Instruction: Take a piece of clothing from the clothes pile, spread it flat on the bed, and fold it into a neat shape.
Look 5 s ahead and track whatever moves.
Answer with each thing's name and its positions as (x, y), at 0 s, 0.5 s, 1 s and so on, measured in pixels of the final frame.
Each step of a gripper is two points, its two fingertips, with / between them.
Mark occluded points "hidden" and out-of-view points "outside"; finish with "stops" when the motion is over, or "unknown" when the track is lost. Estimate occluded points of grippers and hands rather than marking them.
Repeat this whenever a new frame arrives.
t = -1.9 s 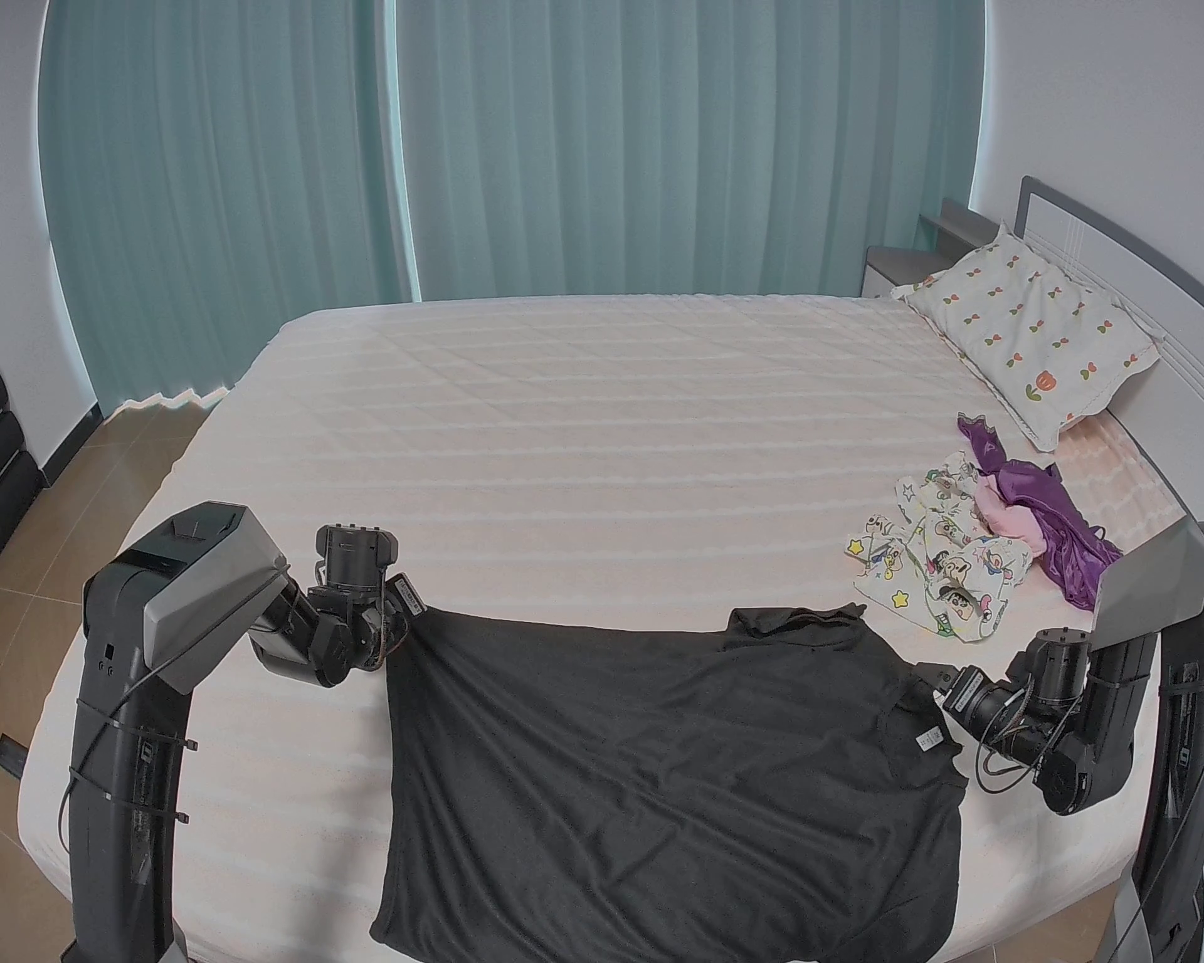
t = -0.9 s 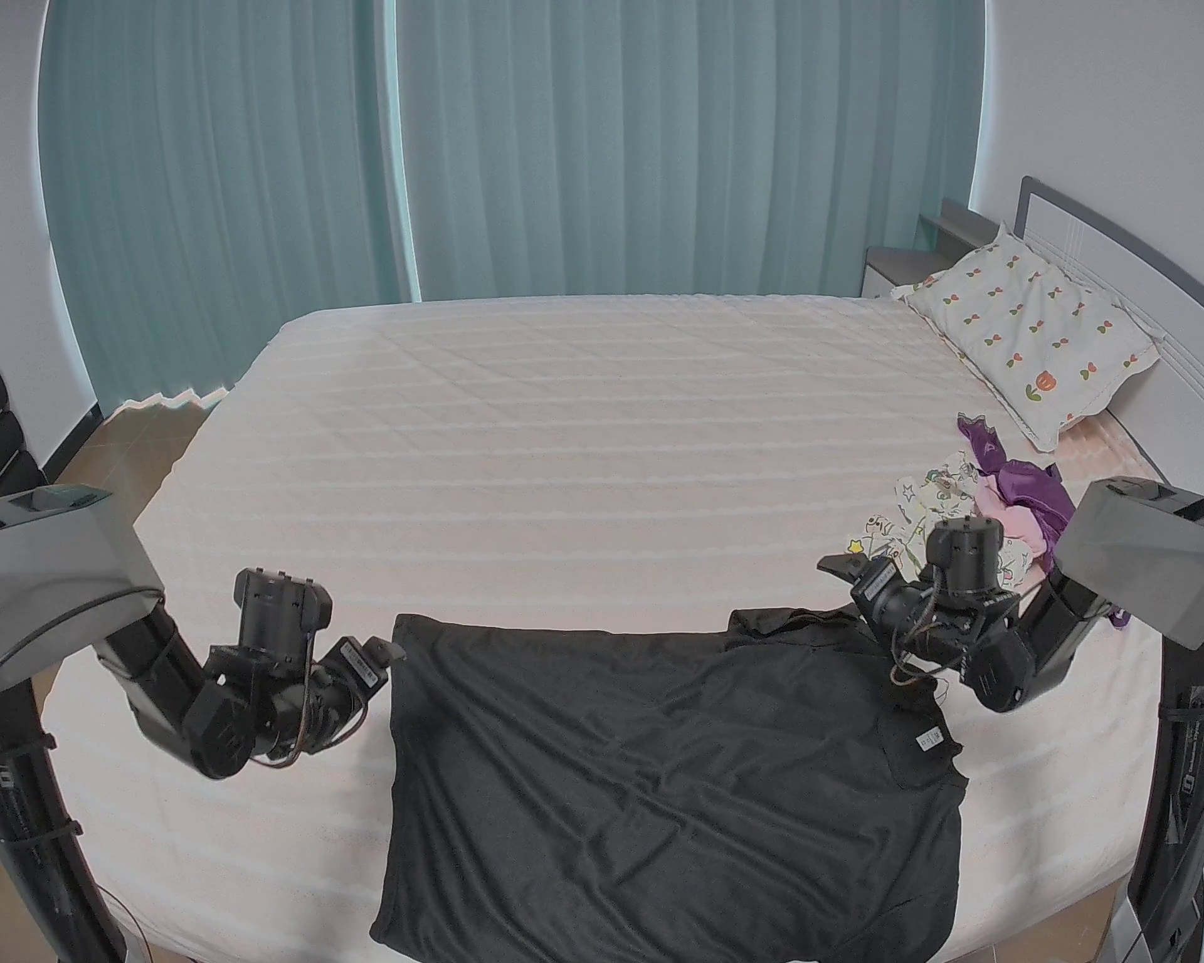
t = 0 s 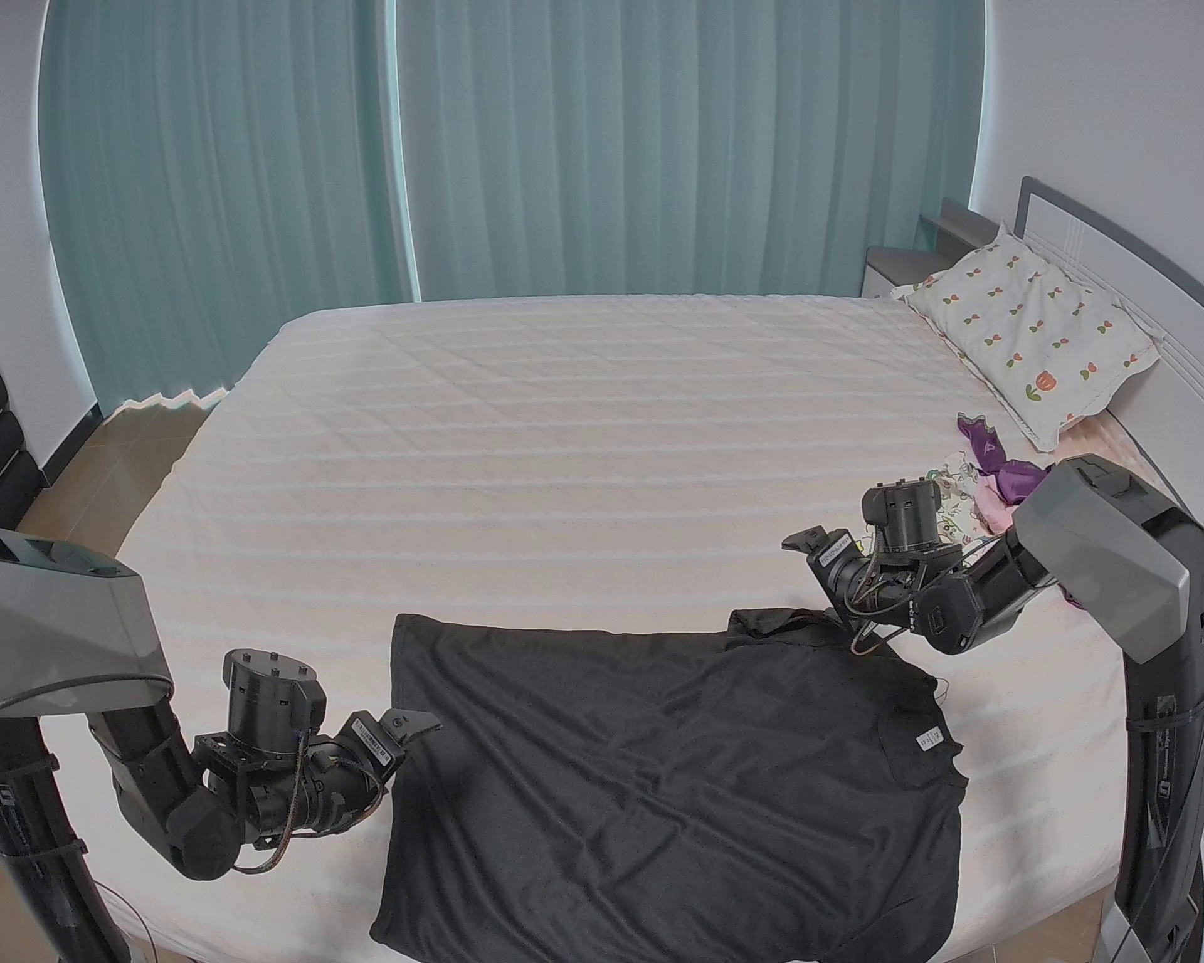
robot's right gripper: (789, 543)/(828, 608) (788, 575)/(829, 638) (795, 587)/(798, 590) (794, 556)/(811, 583) (786, 558)/(824, 622) (780, 577)/(824, 641) (791, 588)/(834, 648) (816, 584)/(819, 587) (811, 538)/(822, 551) (797, 513)/(841, 568) (738, 532)/(788, 585)

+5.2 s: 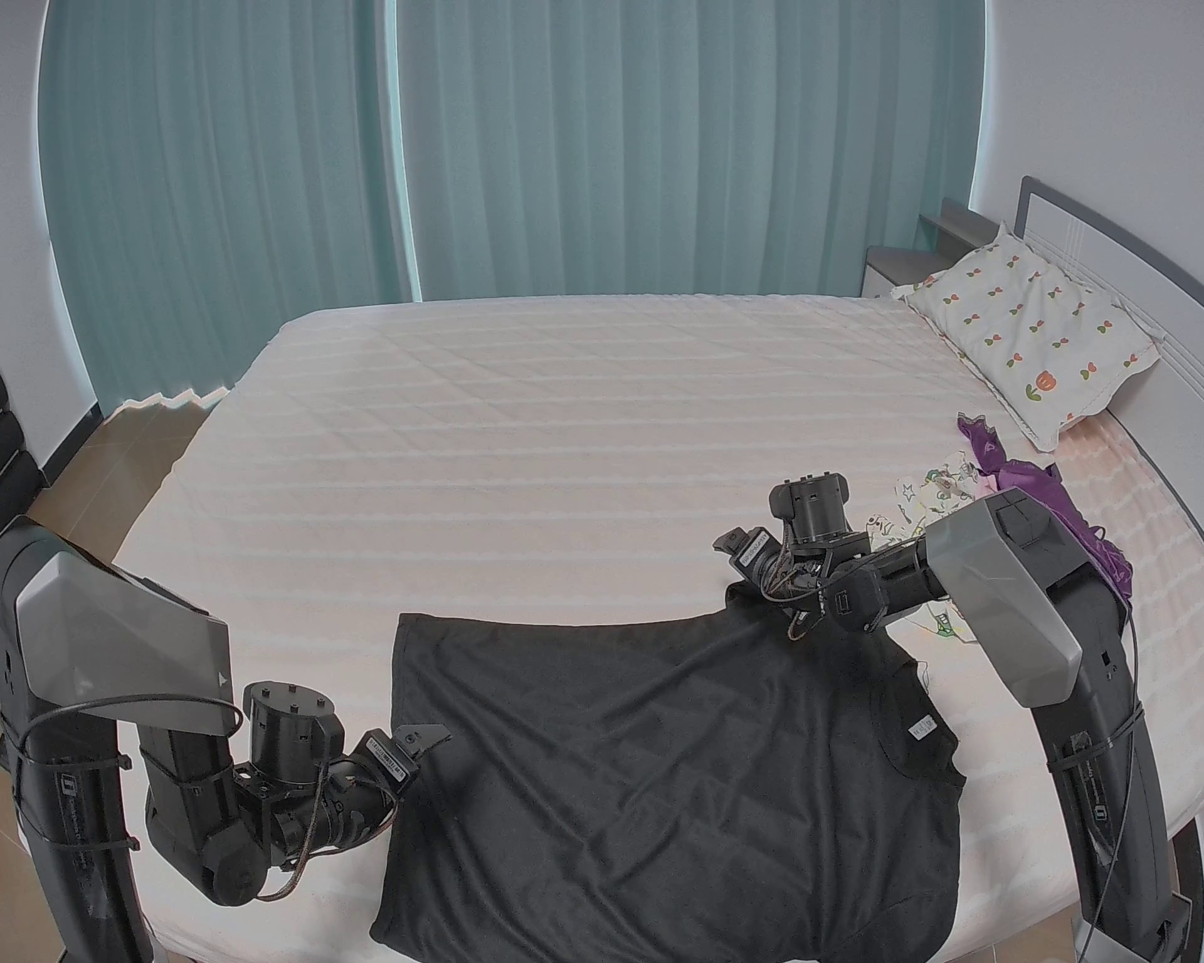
black T-shirt: (679, 782) (679, 782) (679, 782) (679, 782) (681, 773) (682, 736) (680, 696) (677, 692) (672, 695) stops
robot's left gripper: (397, 794)/(444, 733) (396, 794)/(443, 733) (396, 794)/(443, 733) (376, 765)/(422, 704) (352, 781)/(400, 722) (372, 856)/(433, 808) (378, 847)/(449, 809) (386, 822)/(446, 788) (378, 852)/(383, 850) (367, 865)/(371, 864) (335, 877)/(413, 852)
robot's right gripper: (722, 544)/(774, 595) (744, 578)/(751, 584) (749, 540)/(752, 543) (769, 570)/(822, 621) (860, 639)/(910, 694) (914, 665)/(950, 725) (914, 666)/(948, 725) (912, 680)/(946, 737) (912, 685)/(945, 742) (911, 700)/(948, 754) (923, 745)/(970, 778)

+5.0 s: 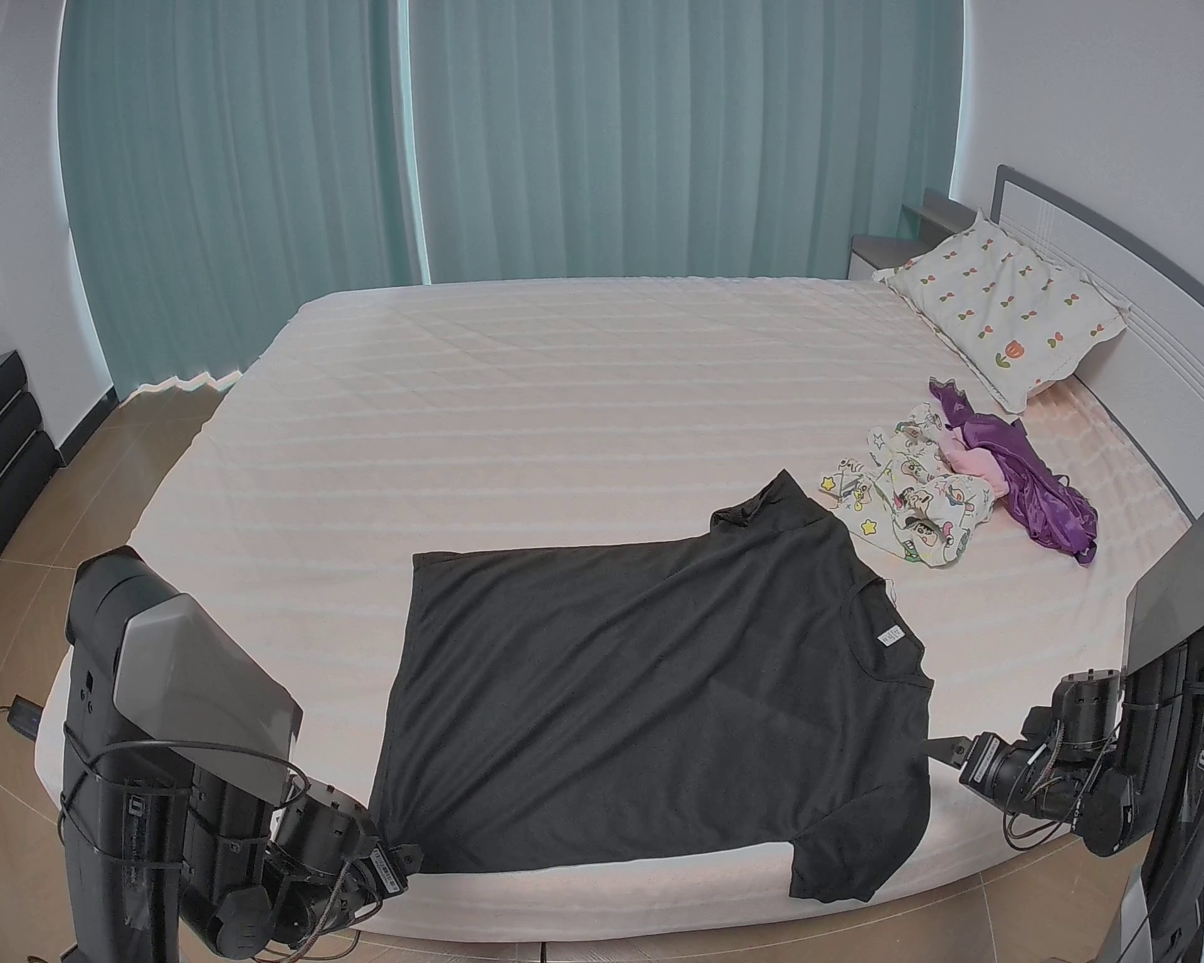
black T-shirt: (670, 700) (670, 700) (671, 700) (673, 700) (675, 702) (676, 705) (676, 727) (677, 757) (675, 777) (652, 783) (628, 787)
robot's left gripper: (335, 877)/(413, 852) (349, 871)/(426, 845) (350, 872)/(426, 846) (350, 872)/(426, 845) (349, 869)/(425, 843) (342, 836)/(414, 801) (336, 833)/(405, 796) (335, 833)/(404, 795) (339, 835)/(407, 796) (340, 833)/(408, 794) (311, 731)/(378, 690)
robot's right gripper: (923, 745)/(970, 778) (896, 758)/(942, 787) (895, 761)/(925, 777) (932, 790)/(935, 791) (920, 791)/(963, 806) (924, 728)/(963, 768) (929, 709)/(963, 756) (929, 709)/(963, 756) (928, 705)/(962, 752) (900, 668)/(936, 713) (858, 657)/(898, 703)

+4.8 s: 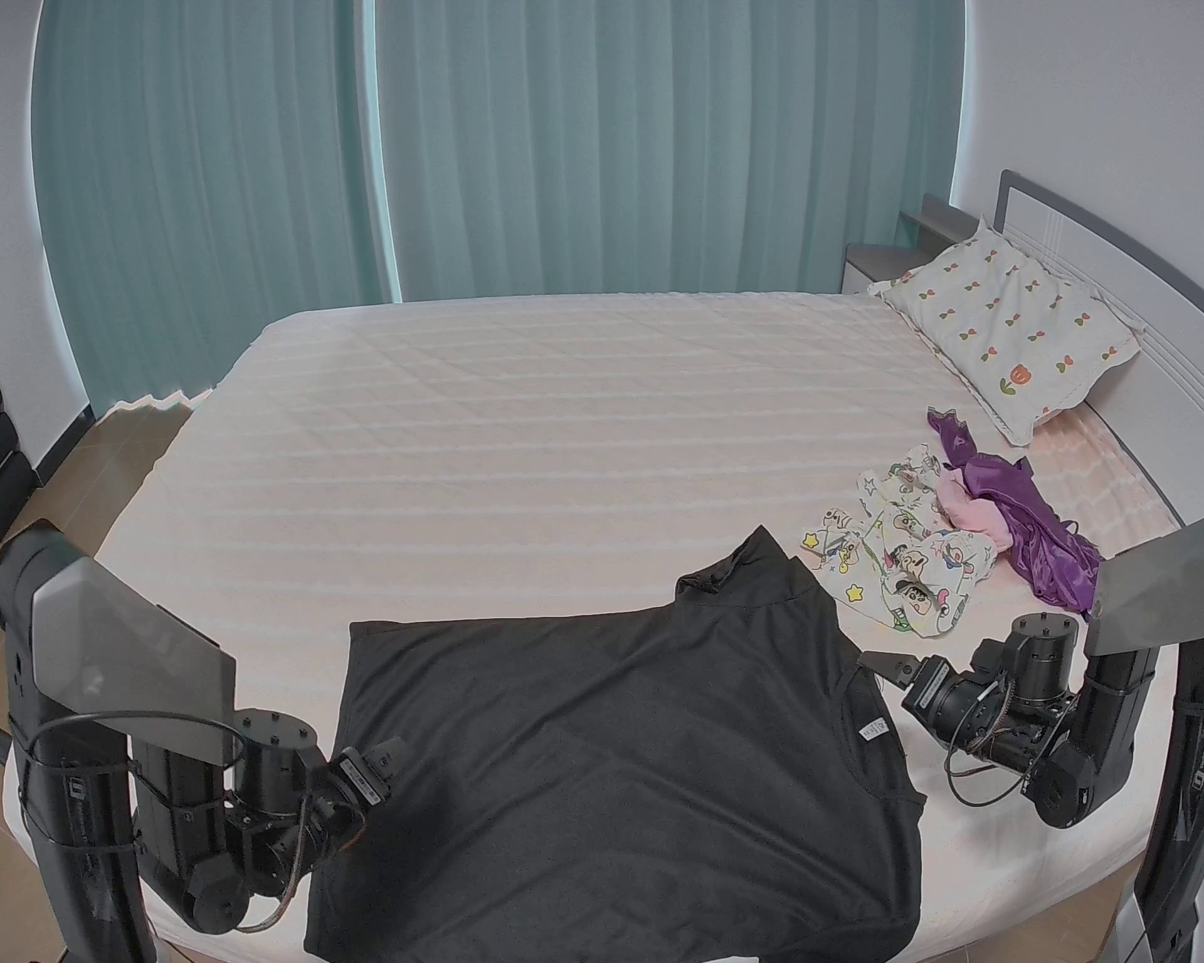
robot's left gripper: (331, 790)/(396, 746) (312, 666)/(377, 624) (342, 624)/(400, 582) (356, 643)/(392, 618) (349, 623)/(353, 620) (323, 633)/(364, 598) (322, 641)/(370, 590) stops
robot's right gripper: (865, 656)/(906, 700) (860, 656)/(897, 705) (863, 651)/(900, 701) (863, 650)/(900, 700) (852, 638)/(890, 689) (792, 590)/(838, 642) (767, 571)/(825, 601) (769, 565)/(825, 593) (800, 583)/(803, 584) (809, 577)/(812, 579) (807, 602)/(822, 608)

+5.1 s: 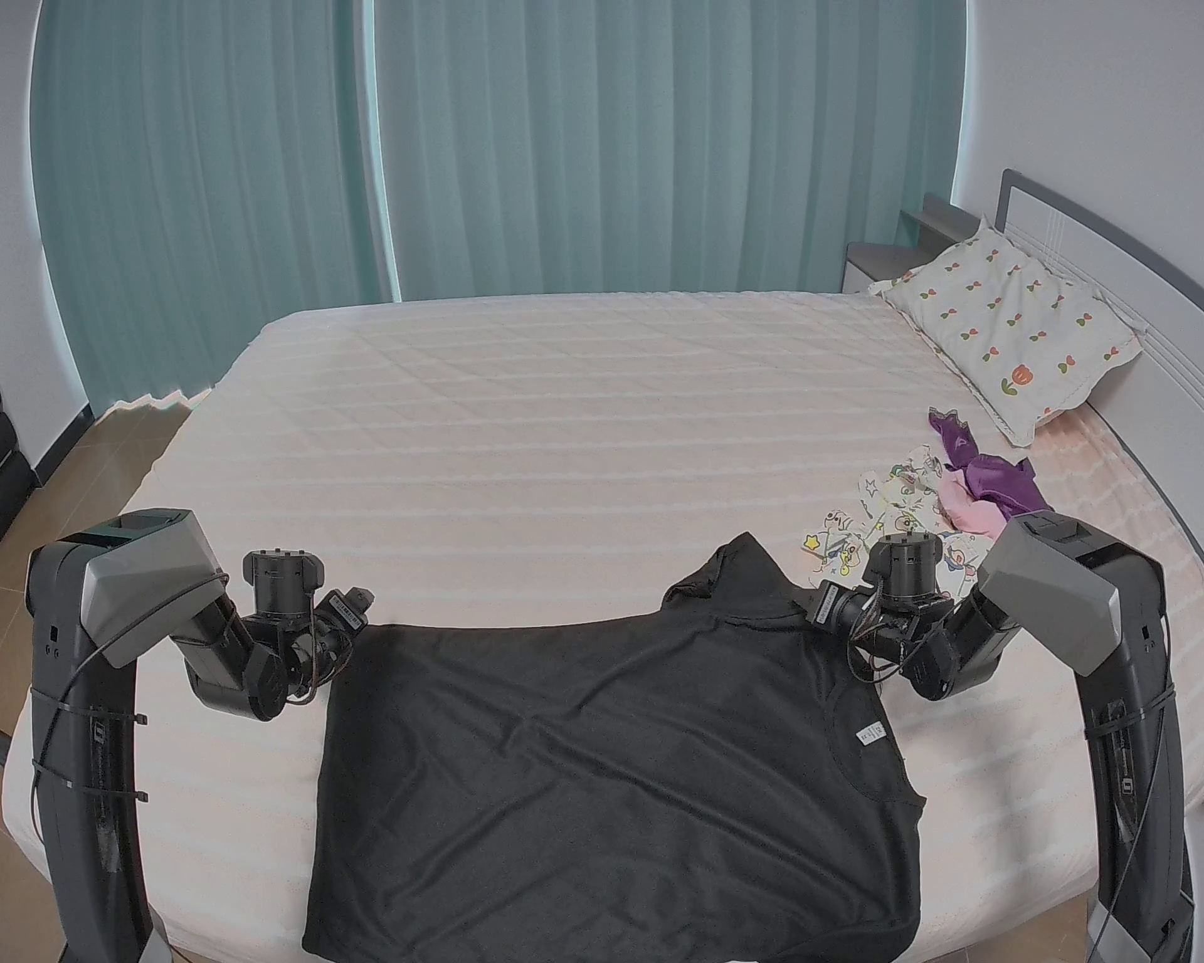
black T-shirt: (621, 786) (621, 786) (625, 760) (632, 694) (630, 668) (630, 668) (626, 665) (623, 661) stops
robot's left gripper: (320, 651)/(367, 599) (313, 636)/(361, 582) (310, 710)/(361, 653) (317, 814)/(378, 768) (313, 821)/(381, 785) (341, 812)/(384, 791) (336, 794)/(339, 792) (327, 791)/(330, 788) (330, 791)/(333, 788) (335, 793)/(338, 791) (340, 794)/(343, 792)
robot's right gripper: (799, 593)/(832, 607) (823, 565)/(876, 598) (872, 619)/(919, 670) (901, 641)/(933, 703) (885, 660)/(917, 720) (882, 677)/(918, 733) (857, 720)/(909, 752) (849, 718)/(872, 730) (851, 656)/(854, 658) (831, 635)/(884, 657) (849, 690)/(901, 719)

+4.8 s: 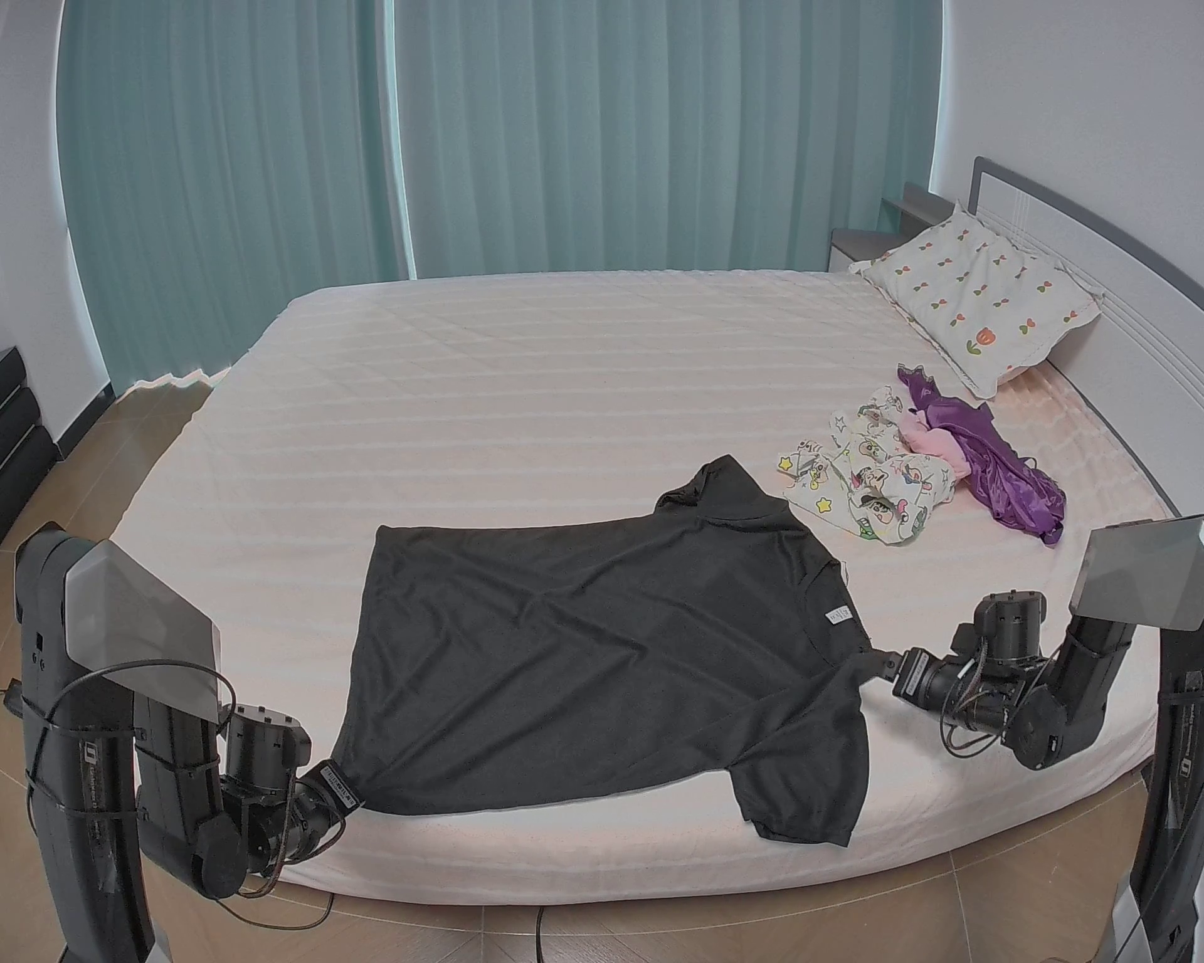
black T-shirt: (615, 656) (615, 656) (615, 656) (615, 655) (615, 655) (615, 655) (615, 655) (615, 656) (621, 666) (628, 677) (632, 698)
robot's left gripper: (339, 794)/(343, 792) (340, 795)/(343, 793) (340, 796)/(343, 793) (340, 796)/(343, 793) (340, 795)/(343, 793) (340, 795)/(343, 793) (340, 795)/(343, 793) (340, 795)/(343, 793) (336, 800)/(340, 797) (336, 807)/(340, 805) (337, 856)/(341, 855)
robot's right gripper: (857, 657)/(908, 688) (821, 727)/(878, 748) (834, 725)/(858, 732) (842, 680)/(854, 685) (832, 713)/(888, 731) (831, 769)/(889, 779) (824, 772)/(870, 779) (862, 786)/(865, 787) (912, 814)/(915, 814) (943, 851)/(946, 851) (967, 863)/(971, 863)

